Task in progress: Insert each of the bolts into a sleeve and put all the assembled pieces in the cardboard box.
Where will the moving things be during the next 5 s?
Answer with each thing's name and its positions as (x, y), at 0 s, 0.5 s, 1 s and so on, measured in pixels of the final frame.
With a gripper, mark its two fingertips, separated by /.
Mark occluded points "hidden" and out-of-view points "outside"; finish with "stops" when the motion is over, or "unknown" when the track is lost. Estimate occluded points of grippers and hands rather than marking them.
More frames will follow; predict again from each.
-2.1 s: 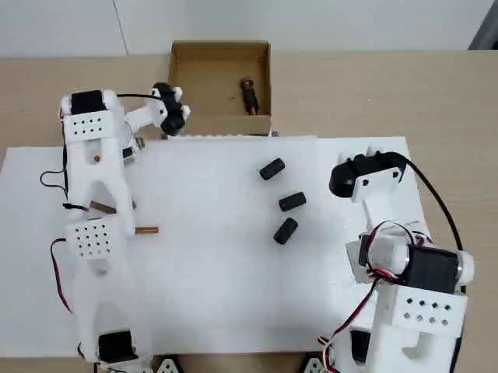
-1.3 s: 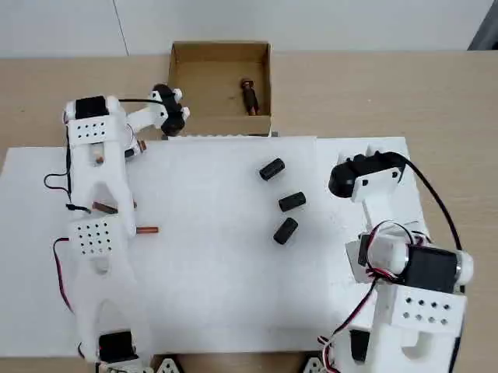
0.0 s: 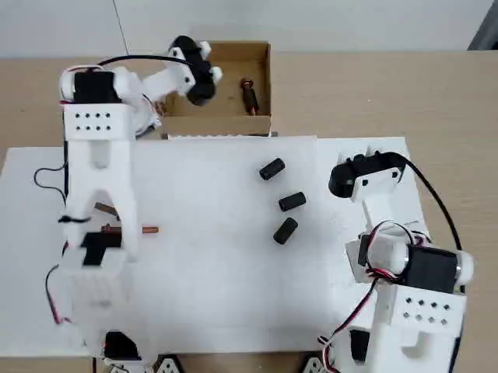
rusty flange bolt: (138, 119) hidden (194, 212) (188, 216) (181, 221) (165, 221) (175, 216) (187, 207) (201, 211) (208, 216) (214, 224)
black sleeve: hidden hidden hidden hidden hidden (286, 227) (251, 238) (232, 247) (226, 247) (228, 245) (230, 242)
left gripper: (142, 111)/(148, 120) (163, 154)/(170, 161) (190, 193)/(198, 199) (188, 206)/(199, 209) (179, 212)/(192, 213) (156, 210)/(171, 207) (162, 206)/(176, 201) (173, 197)/(188, 192) (187, 200)/(202, 195) (193, 203)/(209, 198) (201, 213)/(217, 208)
right gripper: (367, 243)/(384, 242) (367, 243)/(384, 242) (365, 245)/(382, 242) (343, 241)/(360, 236) (317, 235)/(333, 228) (276, 234)/(293, 225) (243, 246)/(259, 234) (225, 255)/(240, 242) (219, 252)/(235, 236) (220, 249)/(235, 233) (223, 246)/(238, 230)

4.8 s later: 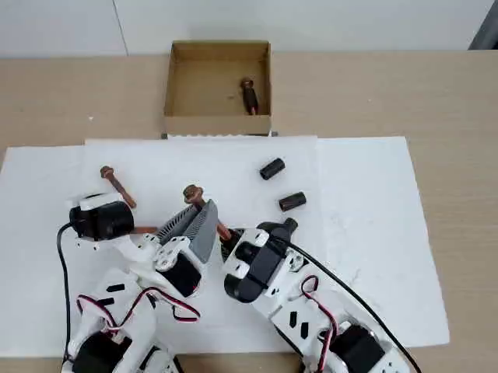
rusty flange bolt: (211, 217) (219, 234) (228, 241) (233, 246) (237, 245) (271, 225) (296, 212) (309, 206) hidden hidden hidden
black sleeve: (230, 242) hidden hidden hidden (237, 246) hidden hidden (308, 207) hidden hidden hidden
left gripper: (195, 204)/(211, 200) (209, 225)/(227, 221) (212, 225)/(237, 229) (210, 222)/(246, 229) (200, 213)/(214, 215) (162, 203)/(169, 205) (154, 203)/(162, 205) stops
right gripper: (223, 246)/(237, 231) (225, 246)/(240, 229) (224, 247)/(239, 230) (224, 249)/(239, 233) (228, 250)/(244, 236) (261, 230)/(278, 219) (283, 212)/(303, 207) (289, 180)/(310, 177) (277, 133)/(296, 126) (266, 120)/(284, 113) (255, 107)/(273, 101)

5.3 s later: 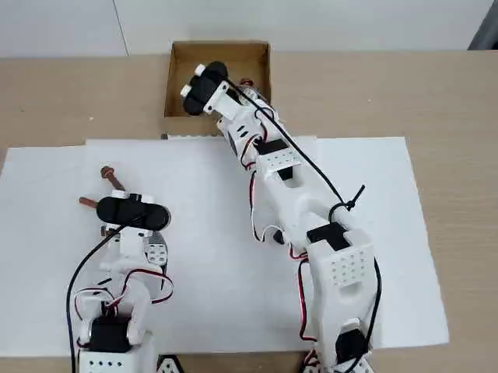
right gripper: (248, 99)/(266, 93) (246, 99)/(266, 92) (243, 99)/(265, 90) (257, 119)/(279, 112) (274, 145)/(295, 140) (284, 175)/(306, 172) (283, 204)/(307, 207) (276, 216)/(303, 224) (269, 217)/(298, 226) (264, 221)/(296, 231) (265, 225)/(293, 234)

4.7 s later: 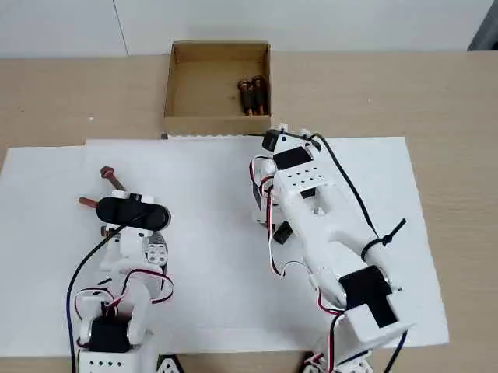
black sleeve: (286, 231) (283, 231) (281, 231) hidden hidden hidden (345, 242) (355, 242) (357, 245) stops
left gripper: (155, 205)/(163, 207) (155, 205)/(163, 207) (155, 205)/(163, 207) (153, 205)/(161, 207) (150, 206)/(158, 207) (148, 206)/(155, 207) (132, 201)/(140, 201) (106, 184)/(115, 181) (97, 186)/(109, 179) (100, 188)/(116, 175) (99, 187)/(117, 173)
right gripper: (262, 224)/(295, 235) (266, 225)/(292, 234) (270, 227)/(289, 233) (284, 230)/(301, 236) (300, 233)/(317, 240) (316, 236)/(333, 243) (329, 241)/(347, 248) (345, 243)/(362, 251) stops

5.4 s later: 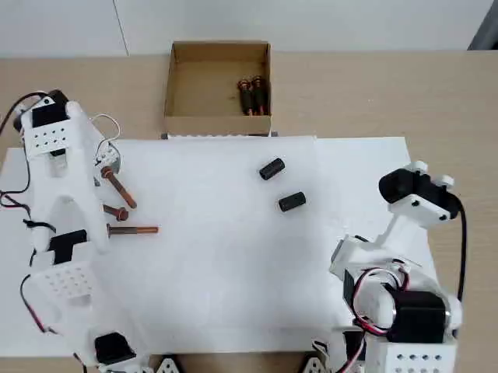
black sleeve: (357, 246) (357, 246) (357, 246) (357, 246) (357, 246) (360, 241) (360, 239) (360, 229) (341, 214) (298, 214) (258, 221)
rusty flange bolt: (118, 187) (118, 187) (118, 187) (118, 187) (121, 188) (122, 159) (144, 132) (154, 135) (154, 165) (155, 190) (157, 202)
left gripper: (98, 186)/(117, 171) (103, 190)/(121, 177) (100, 183)/(118, 169) (106, 185)/(123, 173) (110, 184)/(120, 176) (111, 152)/(120, 146) (136, 123)/(146, 119) (146, 126)/(160, 124) (145, 156)/(162, 154) (143, 178)/(160, 176) (139, 189)/(157, 186)
right gripper: (347, 246)/(364, 253) (347, 246)/(364, 253) (347, 246)/(364, 253) (347, 246)/(364, 253) (347, 246)/(364, 253) (350, 241)/(367, 249) (350, 240)/(368, 246) (349, 230)/(369, 234) (329, 216)/(350, 216) (287, 216)/(307, 211) (242, 223)/(261, 215)

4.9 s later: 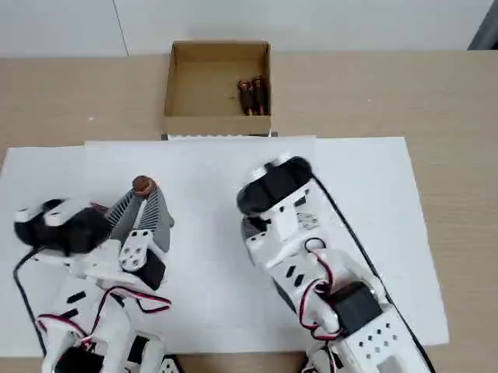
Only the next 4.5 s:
rusty flange bolt: (156, 202) (160, 201) (168, 203) (184, 214) (201, 226) (200, 227) (199, 228) hidden hidden hidden
left gripper: (138, 189)/(156, 186) (141, 189)/(157, 183) (146, 191)/(162, 183) (166, 203)/(182, 198) (185, 215)/(202, 213) (184, 216)/(202, 214) (184, 216)/(202, 215) (181, 219)/(213, 226) (178, 211)/(197, 215) (146, 194)/(153, 196)
right gripper: (247, 221)/(266, 214) (223, 231)/(241, 221) (203, 239)/(220, 226) (200, 240)/(216, 227) (197, 241)/(213, 228) (196, 241)/(212, 228) (195, 242)/(211, 228) (193, 243)/(209, 230) (196, 240)/(212, 227) (222, 220)/(238, 208)

